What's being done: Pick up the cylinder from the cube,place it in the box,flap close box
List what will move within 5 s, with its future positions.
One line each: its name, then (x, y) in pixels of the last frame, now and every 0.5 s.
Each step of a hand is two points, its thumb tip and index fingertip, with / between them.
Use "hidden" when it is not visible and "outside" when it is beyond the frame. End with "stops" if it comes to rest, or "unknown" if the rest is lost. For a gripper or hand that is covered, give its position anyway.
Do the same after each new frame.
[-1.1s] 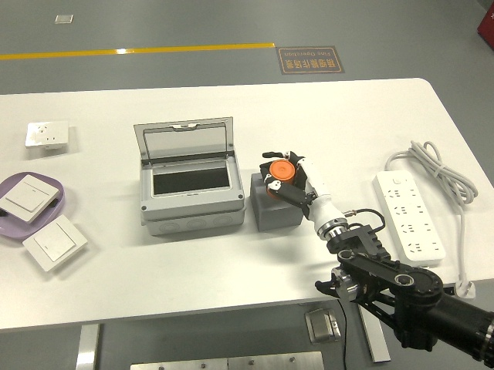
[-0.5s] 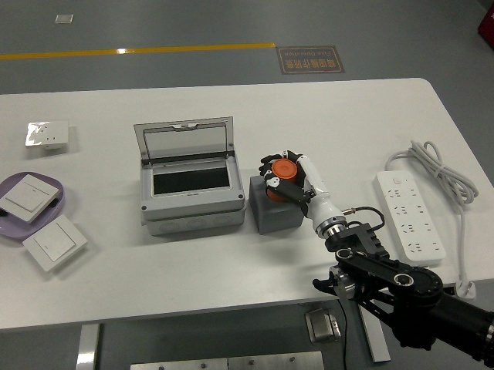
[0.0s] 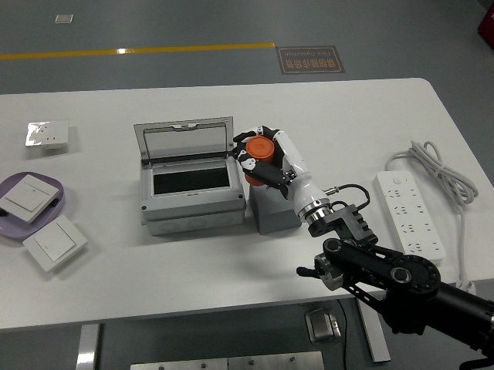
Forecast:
orange cylinder: (259, 160) (190, 160) (175, 178) (199, 179) (199, 180) hidden hidden hidden hidden hidden hidden
transparent hinged lid of grey box: (185, 140) (185, 140) (185, 140) (185, 140) (185, 140) (185, 140) (185, 141) (186, 142) (187, 152) (190, 177) (190, 177)
black and white robot hand: (236, 152)/(234, 140) (164, 162)/(156, 155) (152, 187)/(144, 180) (181, 191)/(172, 168) (168, 188)/(160, 145) (147, 174)/(151, 130) (162, 123)/(169, 88) (181, 124)/(188, 98) (181, 147)/(184, 125) (171, 183)/(170, 161) (223, 120)/(225, 97)
human hand on the left: outside outside outside outside outside (58, 69)/(63, 92) (150, 120)/(135, 160) (161, 125)/(140, 163) (158, 124)/(140, 160) (153, 121)/(140, 151) (34, 33)/(36, 55)
human hand on the right: outside outside outside outside outside (181, 55)/(191, 65) (207, 122)/(240, 150) (212, 123)/(239, 158) (216, 125)/(240, 158) (219, 128)/(240, 156) (162, 80)/(168, 89)

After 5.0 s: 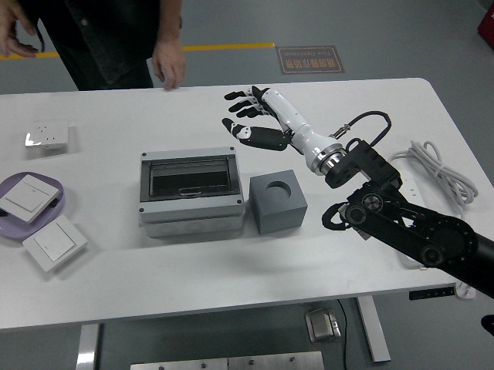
black and white robot hand: (223, 120)/(225, 97) (286, 117)/(290, 99) (289, 110)/(293, 92) (292, 107)/(293, 91) (297, 104)/(299, 91) (300, 107)/(303, 91) (303, 108)/(310, 86) (315, 106)/(324, 85) (318, 107)/(324, 93) (319, 110)/(322, 99) (319, 110)/(322, 101)

